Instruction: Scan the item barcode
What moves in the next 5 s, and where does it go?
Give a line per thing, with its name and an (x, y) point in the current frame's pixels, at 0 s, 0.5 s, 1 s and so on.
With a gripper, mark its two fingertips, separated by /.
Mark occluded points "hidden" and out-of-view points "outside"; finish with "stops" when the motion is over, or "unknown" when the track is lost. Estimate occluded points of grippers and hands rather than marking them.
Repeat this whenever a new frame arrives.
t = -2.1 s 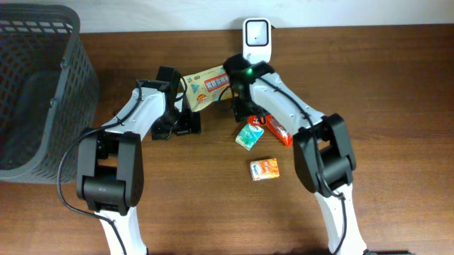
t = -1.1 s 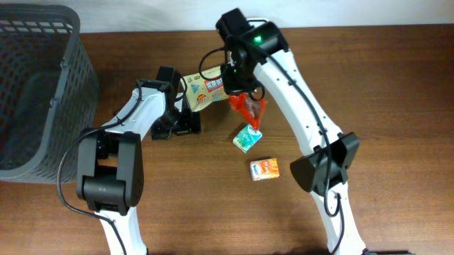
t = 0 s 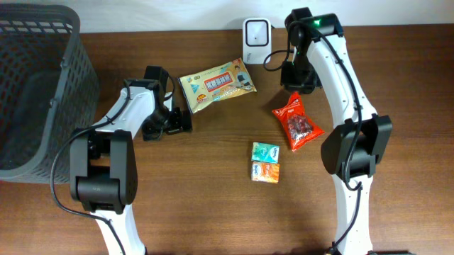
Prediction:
red snack packet: (297, 123) (297, 123) (297, 123) (296, 122) (292, 119) (259, 106) (207, 92) (194, 96) (207, 111) (220, 125) (222, 127)
robot's left gripper: (160, 139)/(189, 132) (240, 102)/(261, 105) (272, 103)/(298, 113) (281, 110)/(291, 113) (289, 108)/(289, 108) (247, 88)/(247, 88) (187, 84)/(187, 84) (211, 114)/(211, 114) (228, 93)/(250, 104) (225, 130)/(225, 130) (223, 124)/(223, 124)
robot's right gripper: (292, 93)/(300, 93) (315, 63)/(349, 75) (341, 52)/(375, 68) (340, 54)/(373, 69) (334, 67)/(367, 81) stops

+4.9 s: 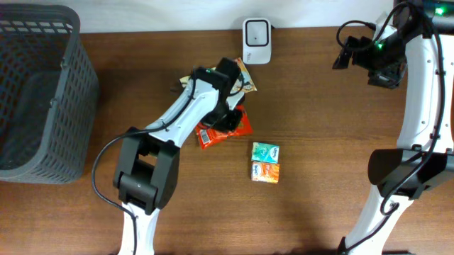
red snack packet: (222, 127) (221, 127) (219, 126) (219, 125) (219, 125) (219, 127) (203, 130) (199, 130) (199, 130) (199, 130) (202, 134)
robot's left gripper: (226, 132)/(226, 132) (211, 132)/(211, 132) (194, 91)/(202, 93) (160, 106)/(194, 107) (160, 127)/(192, 126) (158, 127)/(191, 125) (158, 127)/(191, 125) (163, 131)/(184, 130) (175, 131)/(175, 131) (164, 132)/(164, 132) (181, 132)/(181, 132)
robot's right gripper: (334, 67)/(367, 81) (334, 67)/(367, 81) (334, 67)/(367, 81) (298, 67)/(328, 81) (238, 113)/(266, 115) (227, 124)/(248, 126) (219, 137)/(228, 137) (213, 133)/(233, 135) (224, 122)/(247, 126) (222, 121)/(244, 125) (208, 123)/(231, 127)

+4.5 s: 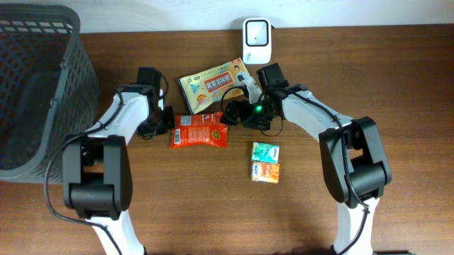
red snack packet: (199, 130) (202, 134) (204, 138) (231, 130) (257, 122) (271, 119) (263, 123) (258, 125) (258, 125) (257, 113) (251, 80)
robot's left gripper: (164, 132)/(164, 132) (181, 132)/(181, 132) (184, 132)/(184, 132) (173, 130)/(173, 130) (173, 129)/(173, 129) (172, 130)/(173, 130) stops
robot's right gripper: (222, 121)/(244, 125) (208, 123)/(231, 127) (215, 136)/(216, 136) (274, 103)/(275, 103) (305, 101)/(306, 101) (236, 113)/(269, 106) (261, 92)/(290, 109) (253, 112)/(270, 133) (257, 120)/(266, 132) (265, 115)/(265, 115) (255, 56)/(256, 56)

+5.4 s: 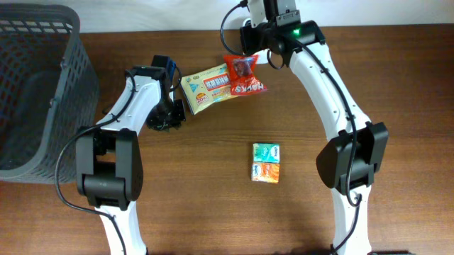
red snack packet: (244, 75) (250, 76) (250, 76) (249, 75) (246, 71) (245, 54) (259, 72) (265, 79) (264, 79) (261, 65) (260, 44)
robot's right gripper: (245, 35)/(245, 35) (242, 71)/(264, 66) (246, 77)/(263, 75) (252, 80)/(252, 80) (250, 71)/(250, 71) (250, 44)/(250, 44) (266, 17)/(266, 17) (265, 51)/(291, 53) (252, 81)/(269, 81) (262, 77)/(264, 77) (256, 20)/(257, 20)

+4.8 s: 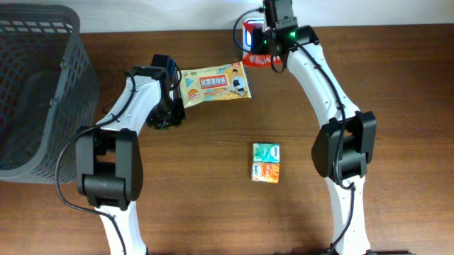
red snack packet: (261, 45) (259, 42) (375, 76) (428, 108) (435, 134) stops
yellow wipes pack: (214, 84) (214, 84) (214, 84) (214, 84) (214, 84) (214, 84) (219, 83) (225, 85) (199, 93) (144, 76) (184, 119)
robot's left gripper: (169, 128)/(176, 127) (169, 129)/(176, 127) (168, 129)/(176, 127) (169, 130)/(175, 128) (167, 97)/(177, 95) (177, 90)/(201, 85) (181, 97)/(203, 90) (202, 102)/(202, 102) (169, 94)/(169, 94) (136, 76)/(136, 76) (165, 98)/(165, 98)
robot's right gripper: (258, 37)/(260, 37) (256, 34)/(257, 34) (409, 56)/(410, 57) (435, 112)/outside (445, 73)/outside (387, 57)/(405, 88) stops

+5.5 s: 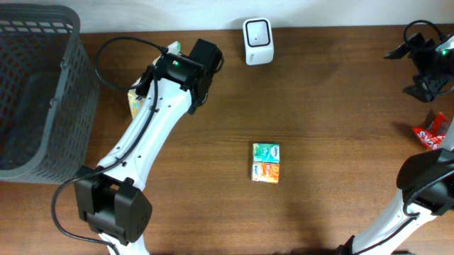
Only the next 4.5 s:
yellow wipes pack: (144, 98) hidden (226, 119) (221, 123) (221, 123) (221, 123) (221, 123) (222, 123) (223, 123) (229, 121)
robot's left gripper: (140, 88)/(140, 88) (184, 109)/(184, 109) (232, 120)/(240, 123) (206, 97)/(231, 102) (146, 97)/(184, 97) (162, 96)/(196, 95) (153, 103)/(184, 100) (167, 109)/(193, 106) (180, 113)/(200, 109) (195, 122)/(201, 121)
robot's right gripper: (386, 57)/(404, 88) (386, 57)/(404, 88) (386, 57)/(404, 88) (386, 57)/(404, 88) (386, 57)/(404, 88) (337, 64)/(365, 84) (347, 69)/(380, 85) stops

